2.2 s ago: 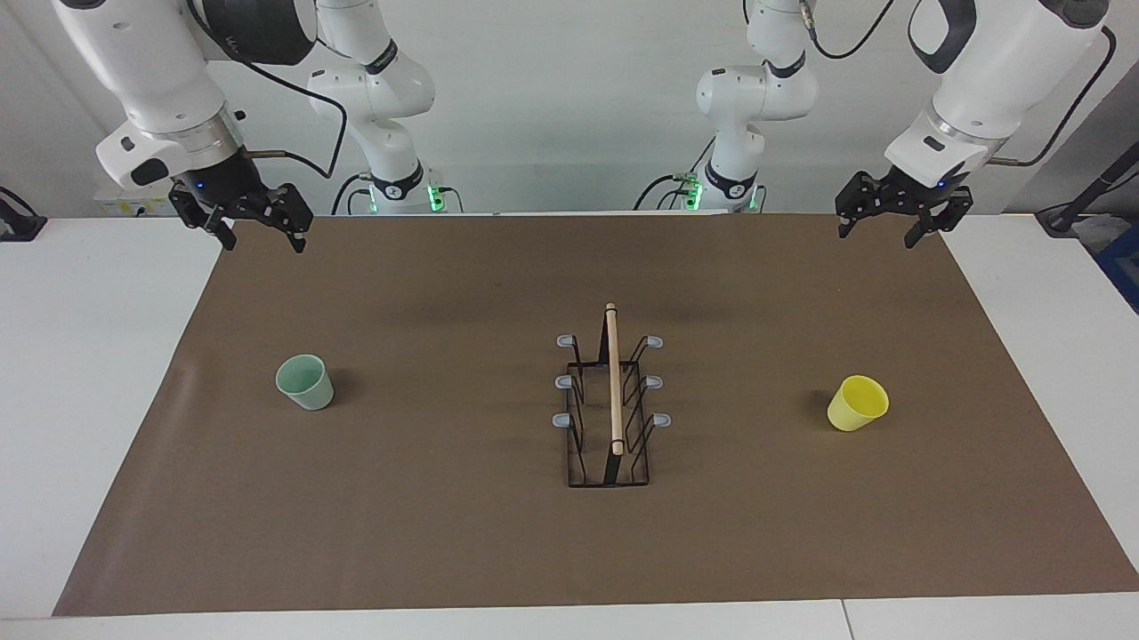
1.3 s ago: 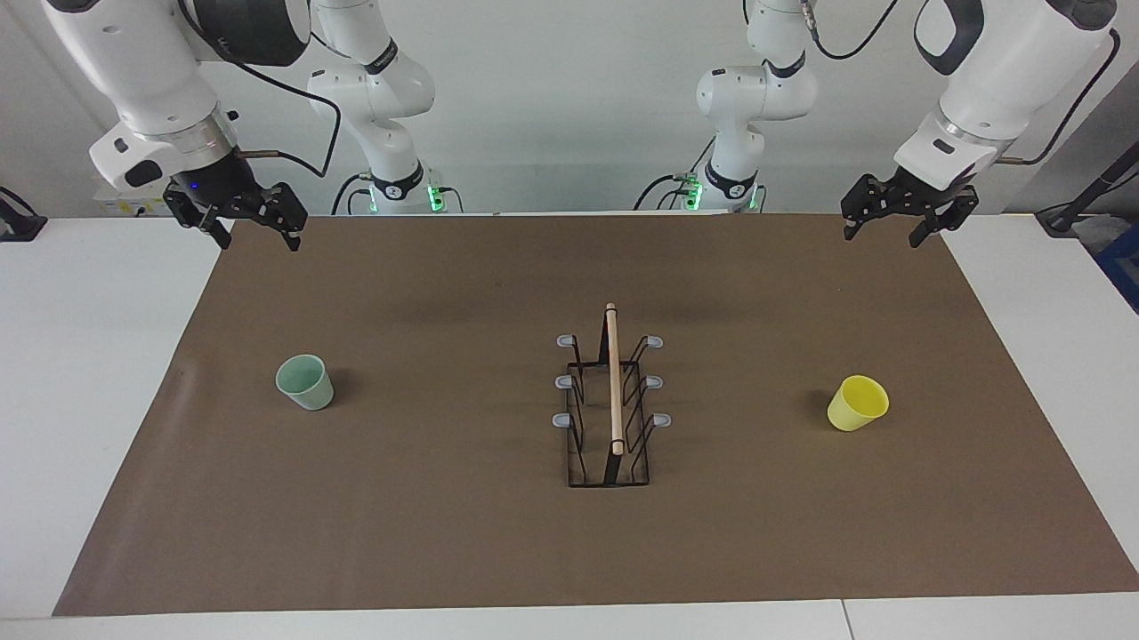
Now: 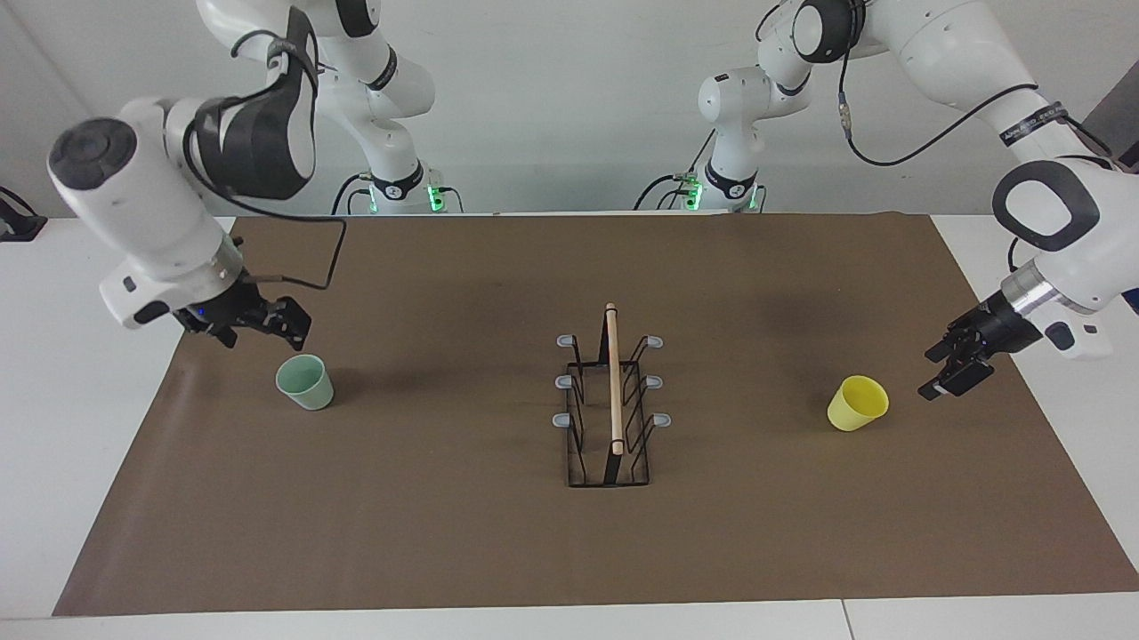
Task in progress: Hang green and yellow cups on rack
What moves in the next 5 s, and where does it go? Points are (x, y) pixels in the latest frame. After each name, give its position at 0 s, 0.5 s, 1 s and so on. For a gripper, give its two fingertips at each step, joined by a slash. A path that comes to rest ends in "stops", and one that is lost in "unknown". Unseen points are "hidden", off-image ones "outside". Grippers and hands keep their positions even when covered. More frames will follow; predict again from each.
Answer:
green cup: (304, 380) (304, 380) hidden (304, 380) (304, 381) (300, 382) (317, 379) (395, 380) (456, 332) (476, 291) (487, 277)
yellow cup: (856, 404) (856, 404) (856, 404) (856, 403) (851, 399) (837, 395) (824, 395) (831, 388) (807, 348) (761, 331) (720, 338)
robot's left gripper: (929, 393)/(934, 359) (973, 446)/(939, 401) (946, 456)/(910, 411) (892, 436)/(869, 391) (866, 423)/(846, 379) (842, 426)/(820, 383) (828, 426)/(813, 397) (839, 424)/(824, 395) (817, 386)/(815, 361) (757, 352)/(775, 331) (707, 370)/(736, 357)
robot's right gripper: (234, 341)/(297, 344) (254, 438)/(314, 423) (295, 442)/(344, 412) (298, 428)/(336, 390) (291, 412)/(325, 373) (292, 404)/(313, 375) (309, 404)/(335, 377) (378, 394)/(409, 369) (447, 354)/(477, 322) (482, 312)/(504, 270) (485, 302)/(503, 258)

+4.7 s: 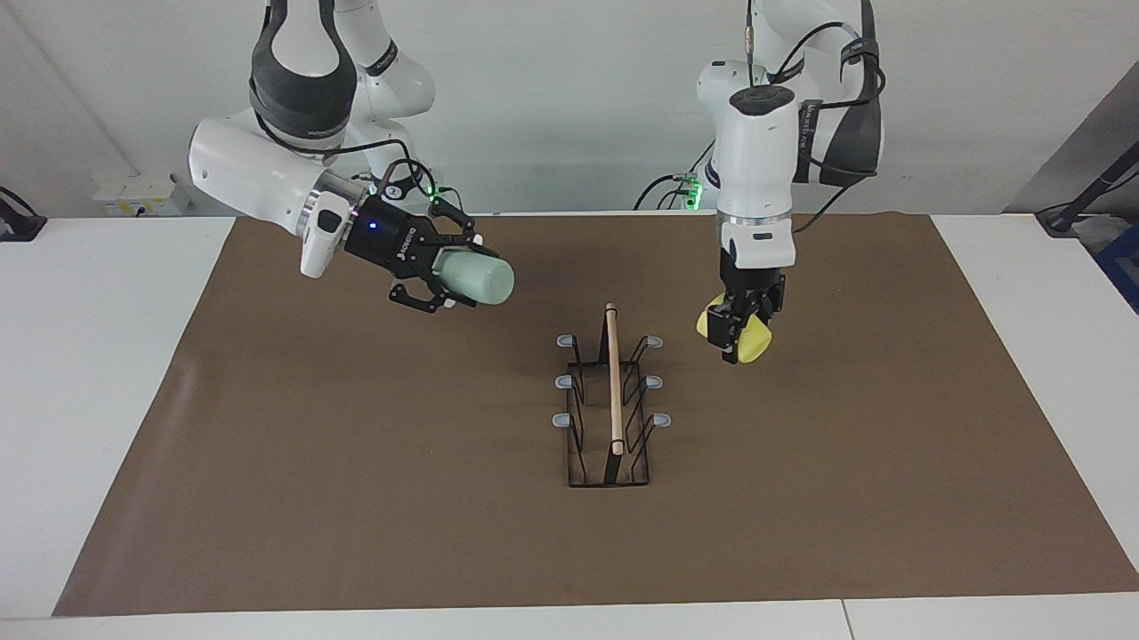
green cup: (475, 276) (500, 278) (545, 288) (545, 313) (556, 314) (563, 319) (564, 325) (574, 350) stops
yellow cup: (735, 331) (706, 343) (679, 336) (668, 334) (646, 360) stops
robot's left gripper: (733, 362)/(757, 344) (699, 370)/(729, 357) (673, 363)/(702, 352) (664, 360)/(692, 349) (650, 353)/(688, 338) (685, 359)/(718, 342) (748, 373)/(780, 351) (795, 374)/(839, 355) (837, 317)/(891, 313) (846, 270)/(903, 275) (855, 246)/(920, 253)
robot's right gripper: (476, 305)/(496, 262) (505, 304)/(521, 259) (551, 314)/(565, 269) (550, 338)/(561, 297) (564, 333)/(574, 292) (568, 339)/(578, 299) (568, 343)/(579, 305) (558, 361)/(575, 309) (525, 372)/(547, 321) (449, 373)/(478, 326) (449, 373)/(478, 326)

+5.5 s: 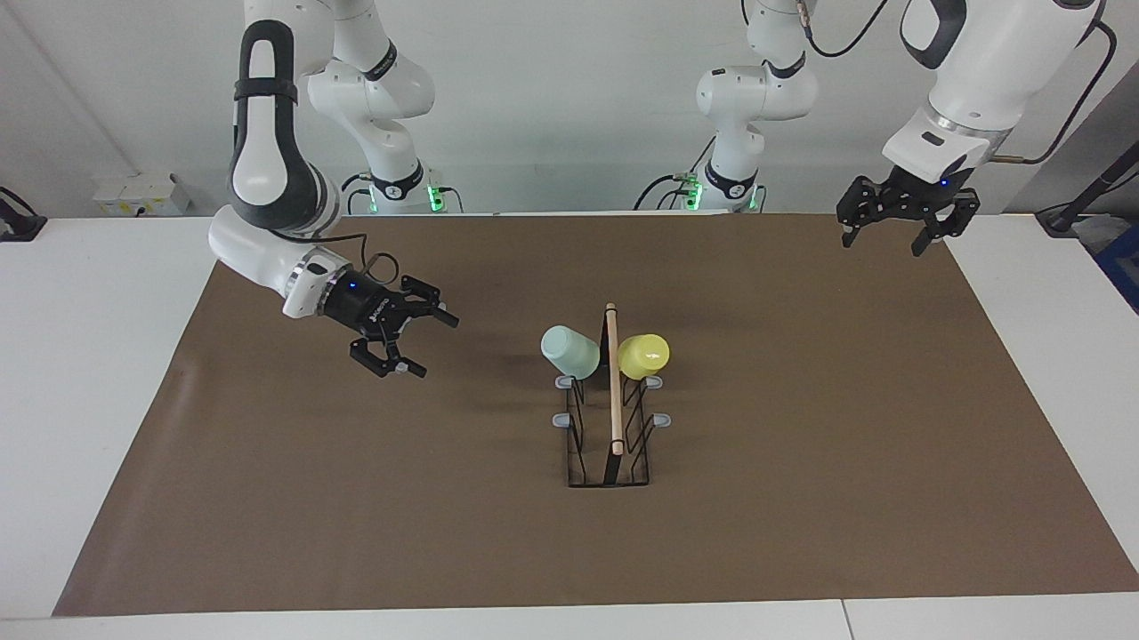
robot's left gripper: (851, 242)/(916, 249) (841, 232)/(905, 240) (837, 227)/(901, 235) (839, 225)/(902, 233) (851, 226)/(914, 232) (843, 224)/(906, 232) (843, 227)/(905, 234) (835, 228)/(897, 236) stops
robot's right gripper: (428, 372)/(457, 327) (407, 367)/(450, 318) (331, 384)/(373, 344) (267, 363)/(321, 332) (251, 283)/(318, 281) (229, 233)/(293, 236) (230, 231)/(295, 231) (244, 225)/(308, 227) (229, 223)/(293, 226) (232, 224)/(296, 227) (227, 233)/(292, 236)

